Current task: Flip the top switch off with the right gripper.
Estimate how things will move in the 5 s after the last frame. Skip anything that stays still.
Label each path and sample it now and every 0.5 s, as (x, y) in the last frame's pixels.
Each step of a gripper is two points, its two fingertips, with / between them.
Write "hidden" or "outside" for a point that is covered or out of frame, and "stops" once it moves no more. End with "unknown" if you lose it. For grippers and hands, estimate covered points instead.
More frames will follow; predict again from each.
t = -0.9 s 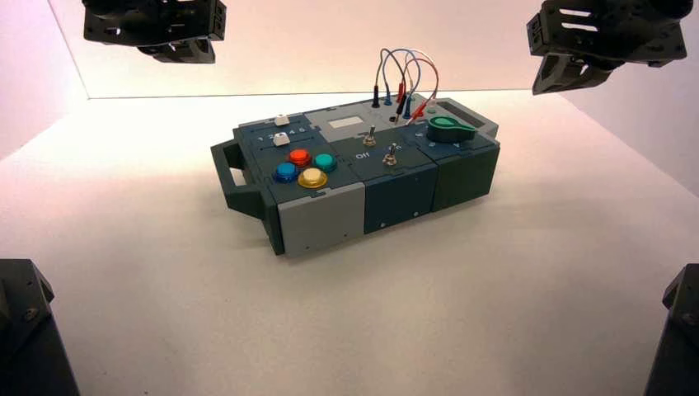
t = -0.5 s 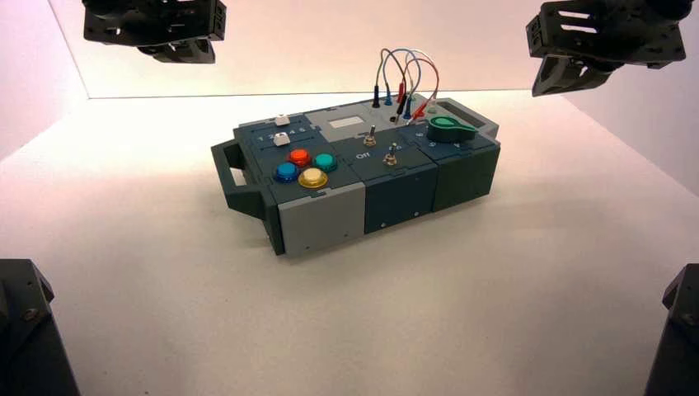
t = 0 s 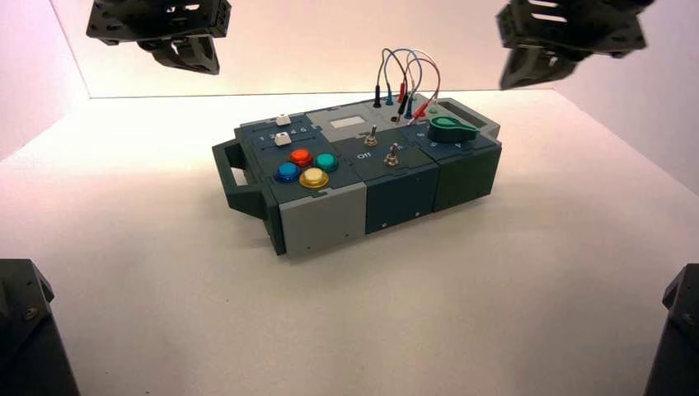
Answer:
robot's left gripper: (209, 66)/(209, 66) (227, 114)/(227, 114) (233, 138)/(233, 138) (236, 150)/(236, 150) (238, 156)/(238, 156) stops
robot's right gripper: (512, 84)/(512, 84) (476, 94)/(477, 94) (469, 95)/(470, 95) (461, 98)/(461, 98) (436, 105)/(437, 104) (415, 115)/(415, 115) (381, 123)/(381, 123) (378, 123)/(379, 123) (357, 123)/(358, 123) (361, 119)/(361, 119) (378, 113)/(379, 113)

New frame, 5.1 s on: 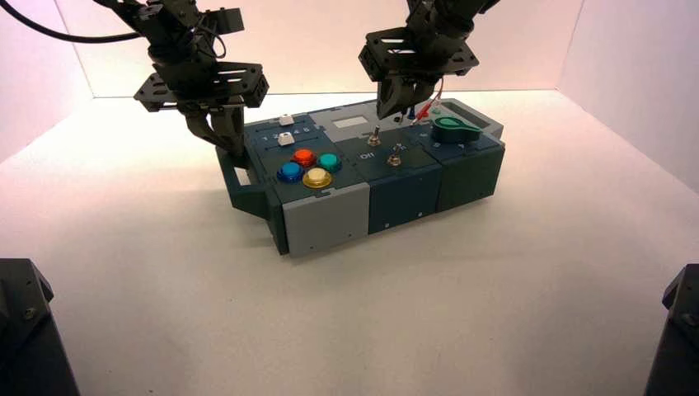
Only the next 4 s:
robot's left gripper: (241, 153)/(241, 153) (241, 153)/(241, 153) (241, 153)/(241, 153) (241, 153)/(241, 153) (240, 153)/(240, 153) (236, 114)/(236, 114) (232, 67)/(232, 67) (206, 58)/(206, 58) (195, 52)/(195, 52)
robot's right gripper: (379, 114)/(379, 114) (381, 121)/(382, 121) (375, 126)/(376, 126) (365, 128)/(365, 128) (369, 124)/(369, 124) (369, 120)/(370, 120) (405, 82)/(406, 82) (498, 59)/(498, 59) (527, 64)/(528, 64)

